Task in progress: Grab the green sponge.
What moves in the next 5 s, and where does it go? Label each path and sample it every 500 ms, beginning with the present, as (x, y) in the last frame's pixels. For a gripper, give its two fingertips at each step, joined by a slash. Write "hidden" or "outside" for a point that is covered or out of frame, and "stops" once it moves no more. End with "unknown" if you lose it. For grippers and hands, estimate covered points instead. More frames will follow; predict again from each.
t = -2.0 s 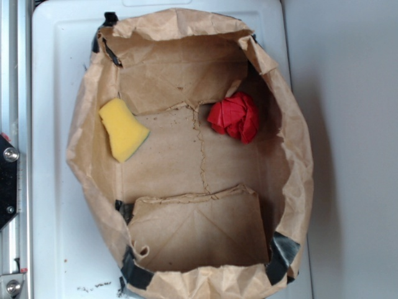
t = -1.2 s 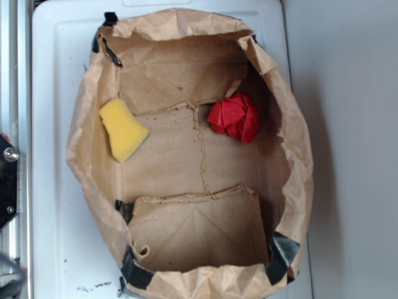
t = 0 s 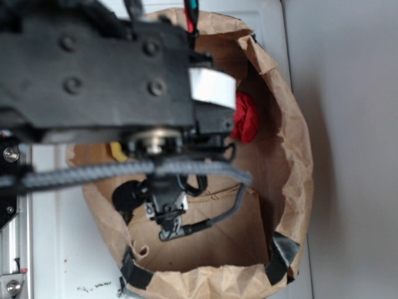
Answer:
robot's right gripper: (186, 103)/(197, 177) (191, 89)/(206, 160) (191, 89)/(206, 160) (193, 96)/(206, 163) (204, 89)/(214, 150) (203, 76)/(212, 137) (181, 62)/(187, 123) (181, 56)/(188, 117) (177, 63)/(184, 122) (175, 74)/(184, 130) (178, 76)/(188, 130)

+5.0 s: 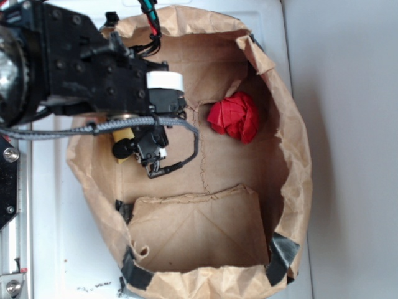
robot's right gripper: (178, 76)/(188, 130) (176, 78)/(186, 130) (181, 93)/(186, 116) (185, 97)/(189, 112) (191, 101)/(196, 117) (196, 98)/(200, 114) (198, 103)/(202, 120) (200, 105)/(204, 123) (194, 89)/(202, 126) (183, 76)/(194, 137) (175, 83)/(185, 141)

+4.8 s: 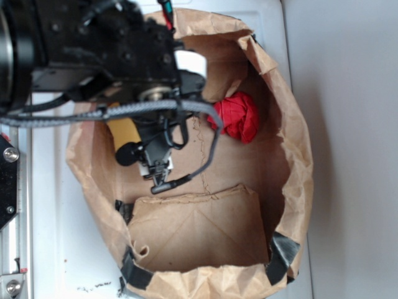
yellow and green sponge: (126, 132) (126, 132) (126, 132) (126, 134) (124, 137) (124, 141) (125, 141) (133, 139) stops
robot's right gripper: (180, 79)/(190, 139) (171, 86)/(181, 143) (172, 87)/(182, 142) (176, 95)/(188, 149) (179, 94)/(190, 146) (183, 106)/(190, 134) (185, 114)/(189, 129) (189, 121)/(193, 136) (190, 129)/(194, 147) (196, 138)/(201, 156) (204, 126)/(211, 151)

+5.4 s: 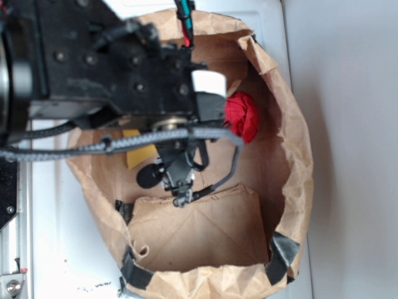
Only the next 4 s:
yellow and green sponge: (135, 138) (135, 138) (135, 138) (133, 139) (130, 141) (128, 143) (127, 143) (128, 144) (129, 149)
robot's right gripper: (198, 103)/(210, 154) (196, 93)/(208, 152) (186, 84)/(196, 141) (185, 85)/(195, 140) (177, 85)/(184, 138) (183, 94)/(189, 129) (185, 102)/(189, 126) (186, 107)/(189, 125) (190, 121)/(194, 139)

